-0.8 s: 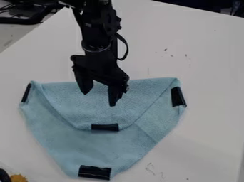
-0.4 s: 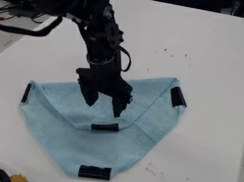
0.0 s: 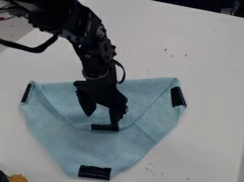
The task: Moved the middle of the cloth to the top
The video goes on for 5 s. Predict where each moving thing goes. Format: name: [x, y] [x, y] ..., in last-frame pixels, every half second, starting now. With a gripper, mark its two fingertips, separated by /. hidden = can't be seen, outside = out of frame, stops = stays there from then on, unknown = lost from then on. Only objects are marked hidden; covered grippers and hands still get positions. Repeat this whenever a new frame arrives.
light blue cloth: [100, 122] [100, 122] [99, 123] [101, 123] [104, 125] [111, 118] [114, 118] [118, 113] [122, 107] [127, 100] [129, 94]
black robot gripper: [88, 116]/[114, 127] [86, 123]/[111, 133] [87, 127]/[106, 135] [94, 126]/[100, 130] [96, 125]/[101, 127] [102, 104]/[107, 107] [105, 106]/[110, 108] [109, 98]/[114, 100] [114, 85]/[119, 87] [119, 72]/[124, 73] [121, 64]/[125, 66]

